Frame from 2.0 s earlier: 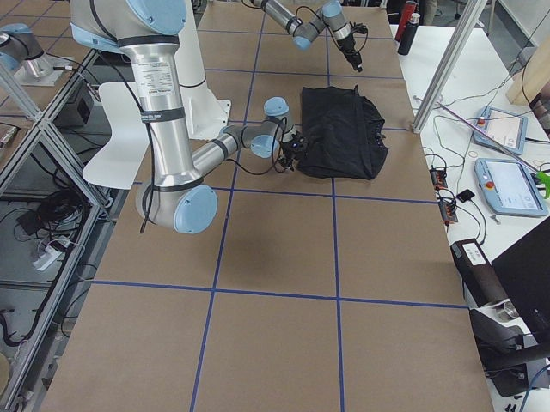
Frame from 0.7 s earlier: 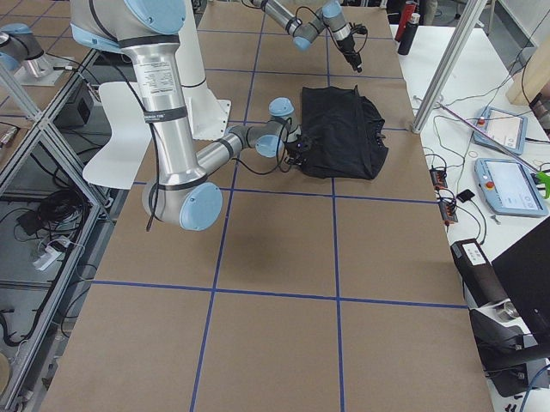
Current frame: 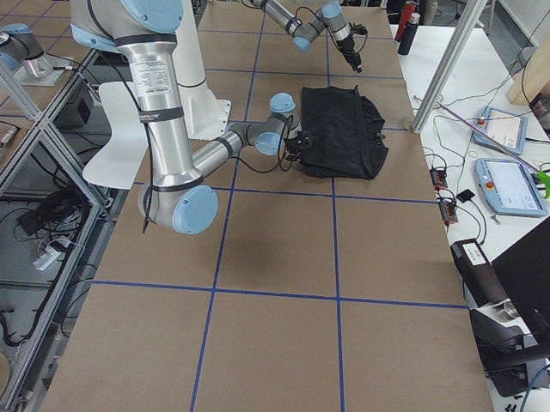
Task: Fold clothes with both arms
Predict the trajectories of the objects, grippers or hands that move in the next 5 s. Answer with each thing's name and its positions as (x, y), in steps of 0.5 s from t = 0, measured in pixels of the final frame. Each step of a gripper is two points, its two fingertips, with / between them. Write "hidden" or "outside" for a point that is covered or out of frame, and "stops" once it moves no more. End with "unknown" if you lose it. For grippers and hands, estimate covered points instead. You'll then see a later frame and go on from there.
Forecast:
black T-shirt: (340, 134) (318, 139) (296, 145) (282, 148) (277, 148) (273, 148) (272, 148) (272, 148) (272, 148) (293, 139) (316, 129)
robot's left gripper: (355, 70)/(359, 72) (355, 70)/(359, 72) (354, 70)/(358, 72) (350, 72)/(355, 73) (330, 72)/(333, 72) (301, 88)/(306, 89) (291, 96)/(295, 99) (289, 98)/(293, 100) (292, 99)/(292, 99) (322, 90)/(323, 90) (360, 91)/(361, 91)
robot's right gripper: (302, 162)/(302, 162) (282, 162)/(282, 162) (234, 154)/(234, 154) (198, 145)/(197, 146) (210, 141)/(197, 151) (261, 134)/(245, 147) (292, 127)/(276, 140) (295, 124)/(279, 137) (295, 123)/(279, 136) (297, 123)/(280, 136) (302, 123)/(286, 136)

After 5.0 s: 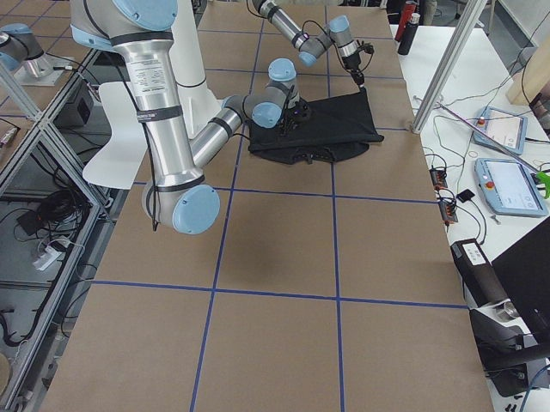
robot's left gripper: (362, 91)/(362, 91) (376, 93)/(376, 93) (367, 82)/(370, 85) (355, 75)/(357, 77) (339, 62)/(341, 64) stops
robot's right gripper: (303, 123)/(286, 136) (309, 117)/(292, 131) (299, 114)/(285, 128) (269, 119)/(268, 133) (262, 130)/(267, 136) (262, 138)/(265, 140) (262, 136)/(265, 139) (261, 137)/(265, 140) (264, 139)/(264, 139) (255, 147)/(255, 147) (256, 146)/(256, 147)

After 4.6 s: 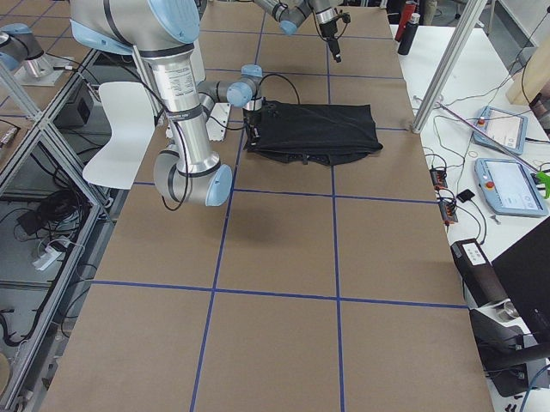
robot's right gripper: (253, 149)/(253, 149) (257, 145)/(258, 146) (261, 136)/(260, 145) (266, 140)/(256, 148) (265, 141)/(254, 150) (265, 142)/(254, 151) (264, 143)/(253, 152) (263, 145)/(252, 153) stops

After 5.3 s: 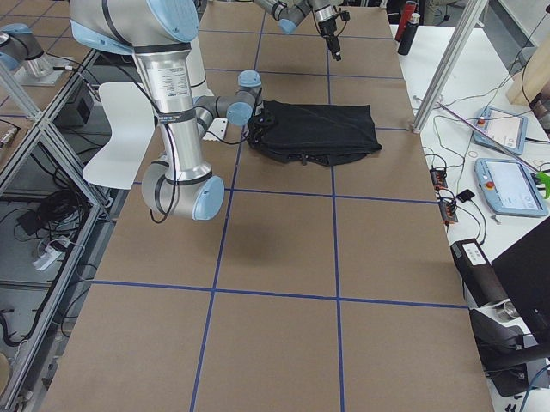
robot's left gripper: (335, 59)/(338, 60) (317, 64)/(324, 63) (284, 81)/(292, 80) (263, 92)/(269, 93) (255, 97)/(261, 99) (253, 99)/(258, 101) (252, 101)/(256, 102) (251, 102)/(251, 102) (250, 95)/(250, 95) (246, 77)/(246, 77) (278, 70)/(279, 70)
robot's right gripper: (259, 144)/(258, 144) (256, 142)/(255, 143) (255, 142)/(254, 143) (256, 142)/(255, 143) (256, 142)/(255, 143) (256, 142)/(255, 143) (256, 143)/(255, 144) (256, 143)/(255, 144) (255, 142)/(254, 142) (249, 129)/(248, 130) (281, 122)/(279, 122)

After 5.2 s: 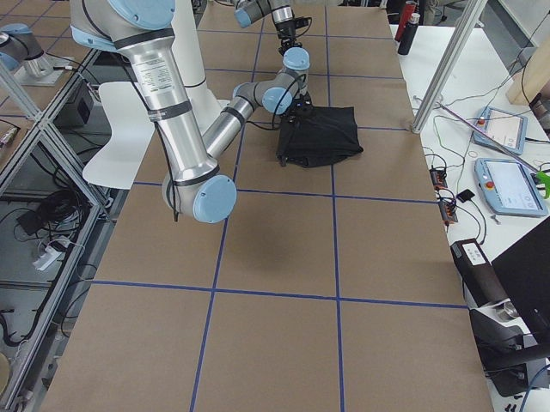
black T-shirt: (317, 134) (321, 134) (324, 134) stops
robot's left gripper: (293, 70)/(293, 69) (326, 75)/(326, 75) (347, 82)/(347, 82) (367, 77)/(376, 75) (363, 69)/(375, 66) (347, 52)/(350, 54) (343, 19)/(337, 26) outside outside outside outside
robot's right gripper: (293, 123)/(291, 124) (321, 131)/(320, 132) (343, 139)/(342, 140) (375, 130)/(363, 137) (380, 124)/(364, 135) (375, 143)/(364, 159) (366, 198)/(366, 222) (340, 250)/(348, 279) (322, 250)/(330, 280) (313, 251)/(321, 281) (313, 243)/(321, 272)

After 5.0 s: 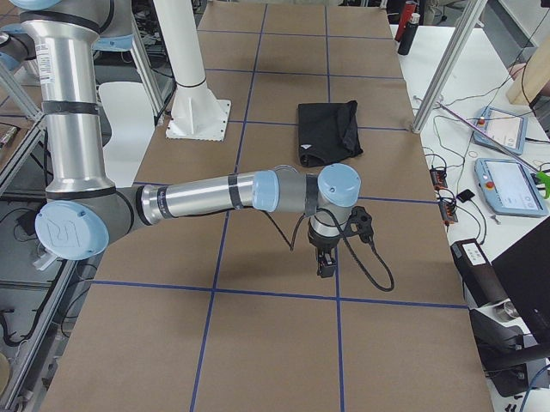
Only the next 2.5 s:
robot's right gripper: (313, 242)/(321, 272) (312, 239)/(321, 267) (313, 233)/(323, 261) stops

